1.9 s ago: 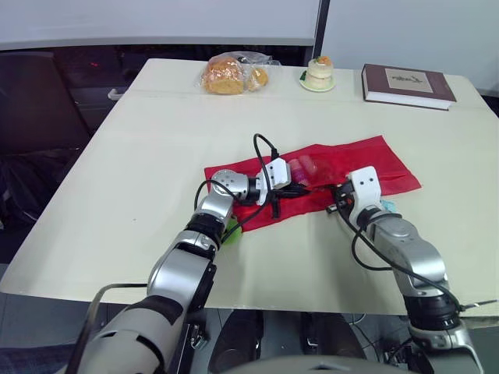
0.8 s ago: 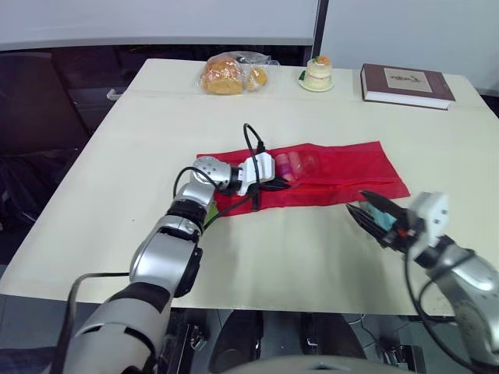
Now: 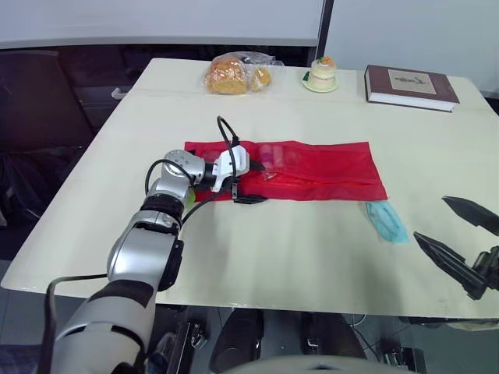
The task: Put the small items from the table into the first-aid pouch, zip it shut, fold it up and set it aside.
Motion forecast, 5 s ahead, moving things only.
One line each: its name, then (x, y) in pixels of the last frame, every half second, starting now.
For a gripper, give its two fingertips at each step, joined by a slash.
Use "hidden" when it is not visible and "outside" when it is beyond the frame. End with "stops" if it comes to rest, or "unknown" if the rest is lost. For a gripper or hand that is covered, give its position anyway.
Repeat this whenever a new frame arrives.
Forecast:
red first-aid pouch: (284, 172) (285, 171) (284, 171) (281, 169) (279, 169) (278, 171) (278, 171) (280, 171) (296, 178) (306, 186) (309, 191)
light blue face mask: (387, 221) (388, 222) (388, 222) (388, 222) (388, 222) (388, 222) (390, 222) (394, 223) (387, 220) (378, 221) (376, 218)
left gripper: (266, 168)/(268, 199) (309, 155)/(313, 187) (336, 158)/(346, 183) (334, 164)/(339, 176) (331, 172)/(333, 176) (329, 177)/(332, 180) (331, 176)/(333, 179) (334, 177)/(336, 180) (349, 184)/(352, 189) (362, 195)/(364, 200) (368, 198)/(371, 202)
right gripper: (413, 231)/(441, 197) (412, 225)/(444, 193) (408, 216)/(446, 188) (407, 215)/(447, 188) (410, 219)/(449, 192) (413, 228)/(449, 203) (410, 232)/(436, 215) (403, 235)/(412, 229) (390, 233)/(396, 228) (380, 233)/(386, 229) (377, 230)/(383, 226)

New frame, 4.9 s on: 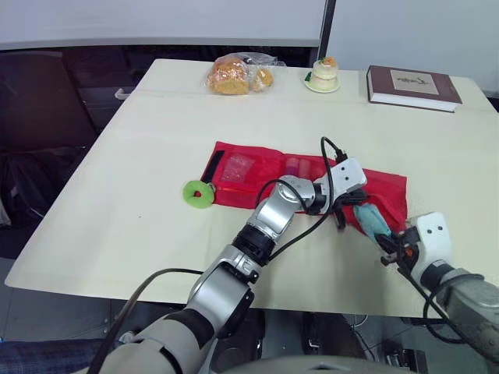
red first-aid pouch: (308, 189) (313, 200) (309, 202) (316, 204) (323, 206) (322, 207) (323, 207) (354, 214) (385, 221) (404, 226) (408, 227)
light blue face mask: (373, 223) (388, 199) (383, 195) (384, 193) (385, 192) (388, 196) (388, 196) (421, 202) (454, 208) (475, 213) (479, 215)
left gripper: (366, 193)/(368, 197) (380, 217)/(381, 221) (378, 215)/(380, 220) (376, 210)/(378, 214) (374, 206)/(377, 210) (380, 207)/(384, 229) (310, 182)/(309, 221) (296, 183)/(295, 222) (281, 184)/(282, 223) (279, 189)/(280, 222) (297, 201)/(295, 218)
right gripper: (374, 235)/(380, 231) (387, 207)/(391, 203) (380, 210)/(392, 197) (382, 219)/(391, 210) (389, 227)/(393, 224) (430, 220)/(446, 215) (412, 228)/(441, 226) outside outside outside outside

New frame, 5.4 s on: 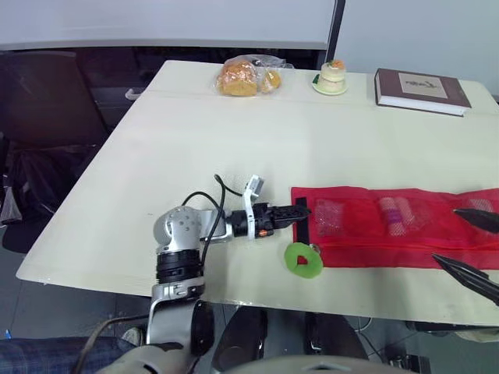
red first-aid pouch: (410, 228) (410, 228) (410, 228) (411, 229) (414, 230) (408, 224) (393, 210) (380, 200) (370, 195) (360, 190) (346, 187)
light blue face mask: (481, 217) (481, 217) (481, 217) (482, 217) (485, 219) (477, 215) (460, 204) (446, 194) (436, 189) (425, 183) (411, 179)
left gripper: (311, 210)/(307, 214) (313, 209)/(308, 213) (307, 213)/(304, 216) (304, 218)/(300, 221) (322, 216)/(316, 219) (315, 215)/(311, 216) (303, 201)/(300, 203) (292, 193)/(289, 195) (282, 191)/(279, 192) (272, 188)/(268, 190) (258, 184)/(255, 186)
right gripper: (432, 253)/(452, 210) (420, 249)/(439, 205) (407, 246)/(425, 203) (398, 246)/(416, 203) (394, 248)/(412, 205) (382, 243)/(401, 202) (319, 246)/(330, 206) (295, 240)/(301, 208) (318, 223)/(323, 203) (341, 206)/(344, 198) (377, 200)/(380, 197)

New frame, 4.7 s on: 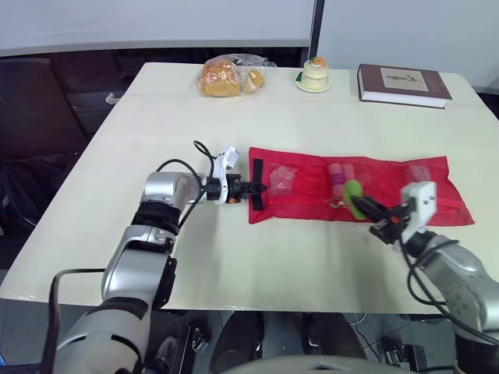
red first-aid pouch: (356, 189) (340, 185) (323, 182) (318, 181) (318, 181) (319, 181) (329, 183) (333, 185) (334, 189) (335, 193) (338, 193)
light blue face mask: (420, 181) (405, 178) (389, 176) (384, 176) (384, 176) (384, 175) (392, 176) hidden hidden hidden hidden
left gripper: (267, 187)/(264, 189) (252, 183)/(249, 184) (237, 179)/(234, 180) (237, 164)/(238, 178) (256, 155)/(256, 186) (274, 160)/(270, 198) (277, 159)/(273, 197) (275, 159)/(273, 198) (272, 162)/(272, 200) (268, 164)/(270, 202) (267, 199)/(264, 204)
right gripper: (350, 199)/(353, 196) (395, 201)/(398, 198) (439, 204)/(442, 201) (432, 212)/(436, 208) (409, 209)/(412, 205) (411, 196)/(414, 191) (412, 199)/(416, 195) (398, 207)/(404, 195) (374, 217)/(385, 192) (350, 228)/(365, 189) (363, 218)/(379, 174)

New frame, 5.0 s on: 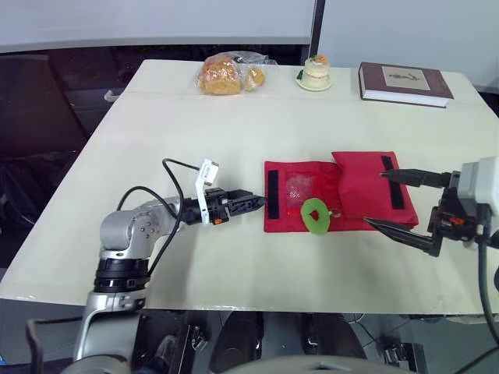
red first-aid pouch: (338, 193) (342, 194) (343, 194) (288, 192) (278, 188) (282, 181) (310, 176) (325, 181) (335, 184) (339, 182) (347, 179)
left gripper: (267, 199)/(264, 204) (278, 186)/(272, 192) (292, 200)/(288, 202) (243, 203)/(239, 205) (236, 192)/(232, 193) (253, 178)/(249, 179) (309, 173)/(305, 174) (329, 180)/(325, 181) (344, 186)/(340, 187) (353, 173)/(348, 177) (356, 162)/(369, 181)
right gripper: (363, 218)/(379, 174) (368, 215)/(384, 171) (368, 212)/(387, 168) (370, 208)/(388, 168) (327, 164)/(328, 161) (310, 185)/(310, 182) (310, 186)/(311, 183) (350, 190)/(352, 187) (413, 193)/(433, 176) (424, 189)/(451, 167) (432, 207)/(458, 178)

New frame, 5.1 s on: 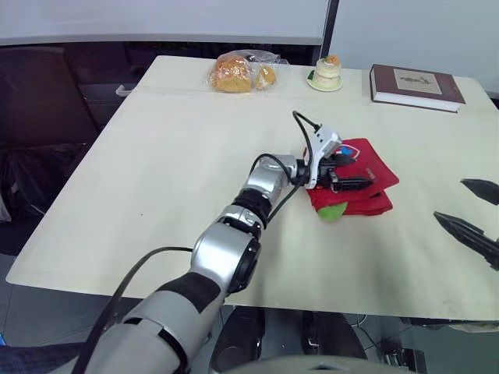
red first-aid pouch: (349, 178) (349, 180) (350, 181) (349, 182) (347, 183) (346, 181) (344, 181) (343, 181) (358, 168) (378, 152) (398, 136)
left gripper: (356, 161)/(373, 182) (362, 167)/(373, 181) (367, 172)/(373, 181) (371, 183)/(373, 187) (370, 193)/(373, 197) (371, 173)/(373, 177) (357, 148)/(359, 152) (344, 123)/(346, 127) (318, 122)/(322, 134) (288, 125)/(296, 149) (259, 129)/(270, 164)
right gripper: (434, 212)/(460, 181) (436, 214)/(464, 184) (438, 217)/(467, 187) (440, 219)/(470, 189) (442, 220)/(472, 191) (440, 218)/(471, 191) (434, 214)/(465, 189) (428, 210)/(459, 187) (422, 193)/(445, 175) (415, 172)/(430, 160) (408, 152)/(414, 146)

